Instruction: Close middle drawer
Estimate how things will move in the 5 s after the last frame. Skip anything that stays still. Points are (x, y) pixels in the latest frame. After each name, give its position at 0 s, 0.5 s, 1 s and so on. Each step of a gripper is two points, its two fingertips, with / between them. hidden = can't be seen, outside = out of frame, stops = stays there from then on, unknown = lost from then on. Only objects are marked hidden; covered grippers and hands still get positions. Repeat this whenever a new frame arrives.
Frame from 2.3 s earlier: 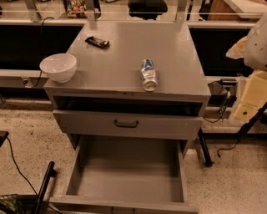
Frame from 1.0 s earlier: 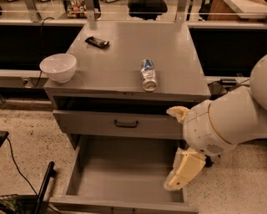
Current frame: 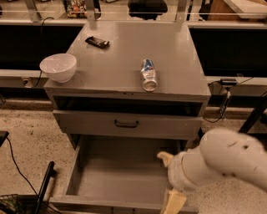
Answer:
gray drawer with black handle: (127, 174) (127, 174) (127, 174) (127, 174) (127, 174) (127, 174) (127, 174) (127, 171) (127, 168) (127, 165) (127, 164)
robot gripper: (158, 155)/(163, 212) (158, 161)/(164, 212) (159, 163)/(164, 212) (159, 164)/(163, 212) (156, 168)/(160, 212) (154, 175)/(158, 212) (153, 182)/(153, 212) (150, 172)/(151, 209) (149, 163)/(150, 201) (147, 156)/(147, 190) (145, 152)/(145, 185)

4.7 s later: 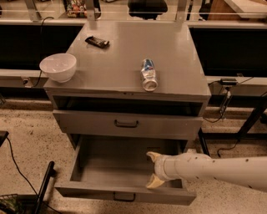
gray drawer with black handle: (127, 164) (127, 164) (127, 164) (127, 164) (127, 164) (127, 164) (127, 164) (128, 156) (128, 151) stops
robot gripper: (146, 153)/(146, 187) (143, 150)/(144, 186) (138, 146)/(141, 190) (142, 154)/(144, 196) (145, 161)/(147, 202) (146, 169)/(147, 204) (144, 176)/(144, 195) (143, 173)/(143, 184) (140, 166)/(140, 176) (140, 152)/(138, 179) (142, 144)/(139, 188)

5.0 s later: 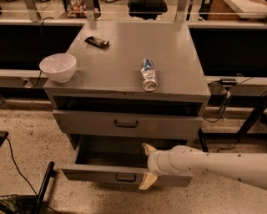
gray drawer with black handle: (128, 151) (128, 151) (128, 151) (128, 151) (128, 151) (128, 150) (129, 148) (129, 143) (129, 140) (129, 137) (129, 137)
robot gripper: (142, 144)/(139, 188) (142, 157)/(141, 197) (143, 175)/(143, 199) (144, 188)/(144, 193) (143, 189)/(143, 191) (142, 186)/(142, 188) (139, 181)/(139, 183) (139, 177)/(139, 178) (138, 170)/(138, 172) (138, 165)/(138, 167) (139, 164)/(139, 165)

